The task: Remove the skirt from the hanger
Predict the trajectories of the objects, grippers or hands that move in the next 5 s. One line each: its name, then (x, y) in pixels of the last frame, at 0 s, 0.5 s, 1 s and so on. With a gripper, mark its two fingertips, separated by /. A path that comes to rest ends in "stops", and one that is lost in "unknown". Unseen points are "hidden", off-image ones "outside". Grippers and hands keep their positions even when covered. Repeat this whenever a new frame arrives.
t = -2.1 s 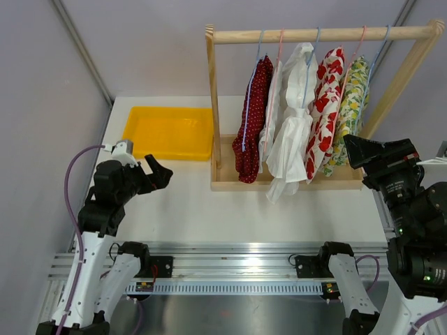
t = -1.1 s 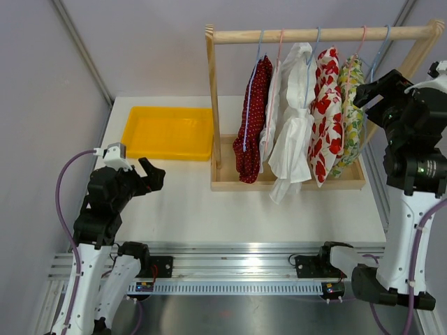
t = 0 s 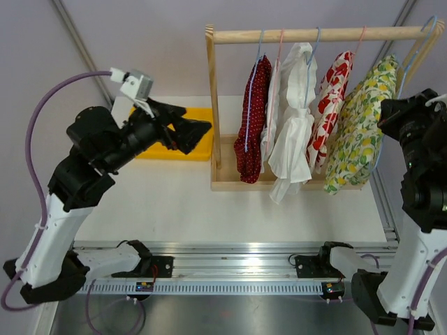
lemon print skirt: (360, 126) (348, 164) (342, 173) (334, 193) (291, 236) (247, 234) (194, 189) (171, 128) (178, 120) (180, 126) (180, 126)
white skirt with red flowers: (328, 113) (328, 113) (328, 113) (328, 114) (327, 115) (326, 116) (328, 121) (329, 122) (328, 120) (331, 124) (340, 122)
blue wire hanger: (398, 91) (381, 135) (375, 146) (381, 141) (385, 102) (376, 81) (377, 89) (377, 89) (379, 87) (382, 87) (383, 88)
pink wire hanger: (341, 85) (341, 85) (341, 85) (341, 85) (341, 86) (342, 87) (346, 91) (347, 91) (347, 91) (352, 91) (365, 85)
robot's left gripper: (187, 110)/(211, 122) (314, 202)/(331, 237) (326, 201)/(347, 232) (332, 237)/(332, 237) (259, 287)/(259, 287) (223, 239)/(223, 239) (175, 148)/(175, 148) (149, 57)/(149, 57) (144, 112)/(168, 108) (121, 130)/(149, 126) (133, 121)/(160, 125)
robot's right gripper: (387, 102)/(387, 102) (368, 143)/(368, 143) (367, 153)/(367, 153) (374, 151)/(374, 151) (377, 109)/(377, 109) (365, 87)/(365, 87) (353, 97)/(377, 114) (358, 126)/(384, 144) (359, 133)/(386, 147) (336, 103)/(340, 105) (346, 95)/(346, 95)

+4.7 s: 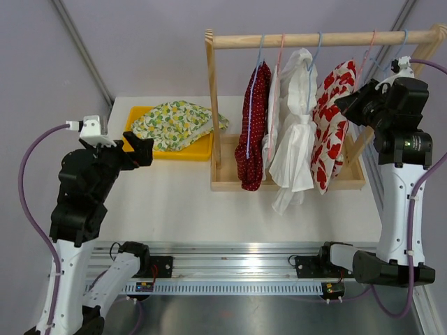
white skirt with red flowers: (332, 126) (343, 120) (337, 146) (330, 163) (331, 169) (302, 230) (260, 242) (186, 179) (148, 128) (166, 127) (170, 128)
blue wire hanger: (383, 87) (383, 89) (383, 89) (379, 89) (379, 88) (380, 87) (379, 87) (381, 89) (381, 91) (378, 93) (375, 93)
pink wire hanger: (355, 91) (370, 83) (368, 116) (363, 136) (363, 140) (365, 115) (356, 87) (351, 88) (345, 95) stops
robot's left gripper: (125, 140)/(153, 138) (157, 95)/(185, 106) (273, 168)/(292, 199) (320, 203)/(337, 239) (333, 223)/(333, 223) (275, 296)/(275, 296) (228, 244)/(228, 244) (156, 124)/(156, 124) (150, 59)/(150, 59) (152, 111)/(177, 110) (149, 129)/(176, 129)
robot's right gripper: (338, 102)/(338, 102) (350, 90)/(351, 90) (343, 129)/(343, 129) (339, 149)/(339, 149) (338, 150)/(338, 150) (346, 121)/(346, 121) (341, 89)/(341, 89) (331, 107)/(335, 110) (323, 127)/(343, 136) (315, 124)/(331, 127) (311, 89)/(324, 98)

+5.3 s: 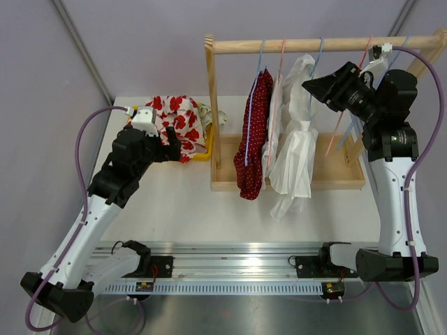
white ruffled skirt: (295, 137) (301, 132) (308, 133) (319, 144) (319, 157) (318, 185) (342, 183) (336, 178) (332, 181) (317, 176) (304, 167)
plain pale white skirt: (272, 130) (274, 124) stops
blue wire hanger: (374, 92) (378, 93) (382, 92) (386, 89) (383, 87) (384, 88) stops
pink wire hanger: (348, 95) (350, 94) (353, 93) (355, 89) (349, 87) (352, 88) (358, 87) (359, 83) (361, 85) (361, 88) (355, 91)
blue wire hanger: (309, 96) (320, 90) (333, 94) (349, 121) (351, 125) (354, 127) (359, 127) (354, 124) (353, 121) (346, 142) (342, 170)
robot's left gripper: (154, 141)/(180, 142) (171, 137)/(200, 145) (248, 136)/(279, 164) (307, 189)/(325, 212) (309, 246)/(309, 246) (311, 290)/(311, 290) (351, 289)/(351, 289) (354, 264)/(354, 264) (343, 287)/(343, 287) (304, 263)/(304, 263) (315, 197)/(315, 197)
robot's right gripper: (304, 84)/(312, 89) (311, 84)/(311, 84) (328, 95)/(328, 95) (341, 116)/(341, 116) (342, 115)/(342, 115) (351, 122)/(351, 122) (358, 116)/(358, 116) (351, 111)/(351, 111) (357, 102)/(357, 102) (343, 118)/(343, 118) (332, 157)/(332, 157)

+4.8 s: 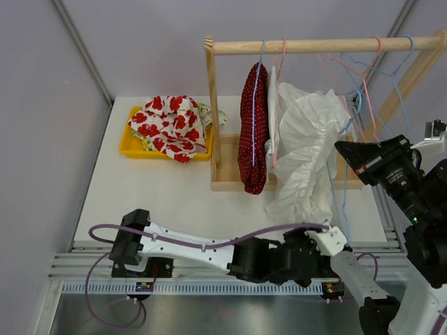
white ruffled skirt: (306, 155) (299, 190) (293, 203) (279, 210) (211, 194) (143, 146) (160, 122) (185, 126) stops
blue wire hanger: (344, 162) (337, 187) (336, 127) (329, 100) (326, 96) (328, 94) (329, 94) (327, 93) (330, 90) (331, 92) (324, 91)
pink wire hanger: (277, 100) (277, 101) (277, 100) (277, 101) (277, 101) (273, 100) (272, 100) (271, 100) (273, 101) (272, 102) (290, 89)
robot's left gripper: (313, 225)/(313, 225) (308, 179)/(308, 179) (294, 251)/(294, 251) (228, 242)/(228, 242) (171, 160)/(171, 160) (134, 36)/(134, 36) (147, 56)/(157, 55) (134, 124)/(158, 117) (128, 162)/(154, 157) (132, 173)/(157, 169) (126, 149)/(154, 148)
robot's right gripper: (338, 142)/(338, 142) (338, 165)/(338, 165) (340, 120)/(340, 120) (327, 83)/(327, 83) (322, 95)/(339, 112) (324, 129)/(341, 140) (313, 150)/(329, 156) (312, 109)/(327, 110) (275, 94)/(289, 101) (265, 99)/(269, 100) (286, 89)/(286, 89)

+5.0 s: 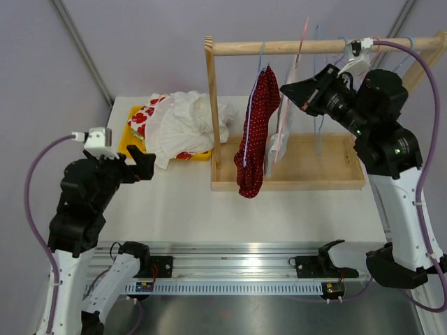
plain pale white skirt: (281, 120) (304, 140) (311, 153) (314, 155) (316, 155) (316, 155) (307, 194) (263, 240) (258, 252) (257, 249) (215, 225)
pink wire hanger: (360, 92) (361, 91) (361, 90) (357, 88) (356, 87) (357, 88) (358, 89) (358, 89) (358, 92) (349, 92) (349, 93)
blue wire hanger: (324, 91) (336, 97) (340, 93) (337, 90) (336, 89) (339, 89) (341, 92) (337, 98) (346, 98) (335, 96) (331, 93)
pink wire hanger: (290, 89) (320, 113) (334, 130) (337, 134) (339, 135) (336, 134) (320, 123) (305, 100) (296, 95) (295, 103) (295, 101)
robot's left gripper: (127, 155)/(155, 154) (218, 117)/(244, 140) (281, 192)/(303, 224) (294, 197)/(299, 203) (286, 199)/(293, 208) (300, 211)/(300, 211) (284, 278)/(284, 278) (261, 281)/(261, 281) (262, 282)/(262, 282) (250, 269)/(250, 269) (194, 217)/(194, 217)
robot's right gripper: (284, 88)/(284, 88) (310, 113)/(310, 113) (321, 130)/(321, 130) (328, 135)/(328, 135) (328, 134)/(328, 134) (325, 134)/(325, 134) (310, 123)/(310, 123) (299, 97)/(299, 97) (290, 91)/(290, 91) (286, 100)/(302, 109) (328, 121)/(346, 126)

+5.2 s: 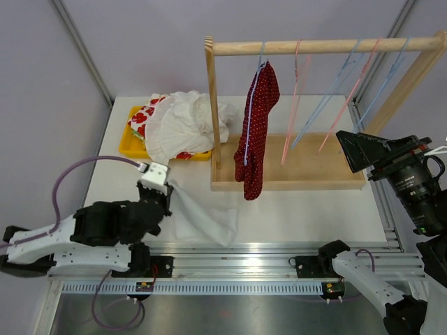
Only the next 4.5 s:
plain pale white skirt: (199, 216) (153, 143) (172, 107) (168, 131) (162, 131) stops
dark red polka dot skirt: (256, 130) (256, 134) (256, 131) (258, 133) (258, 135) (258, 136) (265, 131) (277, 142) (283, 144) (284, 147)
blue wire hanger: (377, 91) (378, 90) (381, 92) (385, 92) (388, 94) (389, 94) (387, 93) (384, 91) stops
pink wire hanger: (349, 94) (351, 94) (355, 93) (361, 91) (365, 91) (366, 92) (362, 90) stops
blue wire hanger: (330, 92) (339, 96) (341, 96) (344, 94) (346, 93) (344, 92) (338, 90) stops
blue wire hanger: (254, 100) (259, 102) (261, 101) (262, 101) (263, 101) (264, 95) (273, 92) (289, 109) (293, 111) (294, 113)
robot's left gripper: (173, 187)/(173, 187) (128, 90)/(128, 90) (133, 66)/(145, 66) (122, 120)/(150, 115) (130, 174)/(156, 171) (139, 163)/(164, 163) (213, 142)/(238, 156) (274, 166)/(289, 182) (295, 174)/(296, 175) (298, 195)/(298, 195)
robot's right gripper: (339, 129)/(357, 132) (320, 138)/(340, 141) (322, 152)/(340, 151) (293, 117)/(308, 112) (257, 105)/(267, 106) (256, 106)/(256, 106) (264, 91)/(264, 91) (284, 113)/(284, 113) (285, 118)/(285, 118) (288, 118)/(288, 118)

